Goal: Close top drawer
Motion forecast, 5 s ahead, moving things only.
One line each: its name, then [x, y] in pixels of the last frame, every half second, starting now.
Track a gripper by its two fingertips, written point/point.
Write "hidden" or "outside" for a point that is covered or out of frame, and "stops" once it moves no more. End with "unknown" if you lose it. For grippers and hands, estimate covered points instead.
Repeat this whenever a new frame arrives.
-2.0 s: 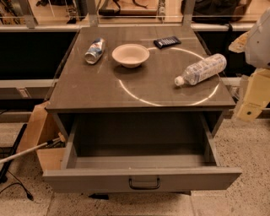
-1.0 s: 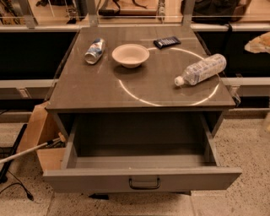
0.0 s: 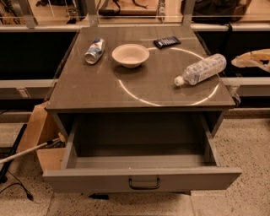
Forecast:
robot gripper: [232, 62]/[268, 162] [224, 69]/[264, 164] [217, 76]/[258, 166] [215, 104]/[236, 148] [218, 118]/[228, 134] [218, 126]/[223, 132] [214, 133]/[217, 139] [213, 142]/[216, 148] [214, 151]/[216, 156] [213, 159]/[216, 164] [211, 165]/[213, 170]

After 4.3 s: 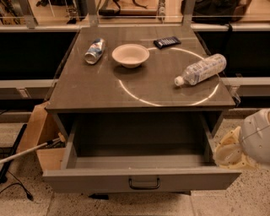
gray top drawer: [142, 154] [142, 154] [142, 154] [142, 154] [142, 154] [142, 154] [142, 154] [142, 154] [142, 153] [142, 151] [142, 149]
robot gripper: [214, 157]/[216, 162] [212, 163]/[214, 168] [209, 168]/[211, 174] [205, 175]/[207, 181] [200, 185]/[202, 190] [194, 190]/[196, 195] [190, 192]/[192, 197] [188, 190]/[190, 195] [185, 185]/[187, 190] [185, 182]/[187, 187] [185, 178]/[187, 183]

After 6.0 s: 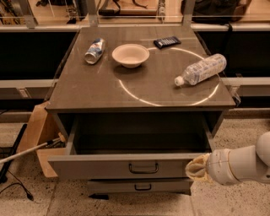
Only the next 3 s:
gray top drawer: [141, 143] [141, 137] [141, 132] [140, 129] [140, 127] stops
robot gripper: [186, 169]/[187, 174] [190, 159]/[191, 164] [192, 152]/[193, 157] [191, 149]/[193, 153] [191, 147]/[193, 151] stops

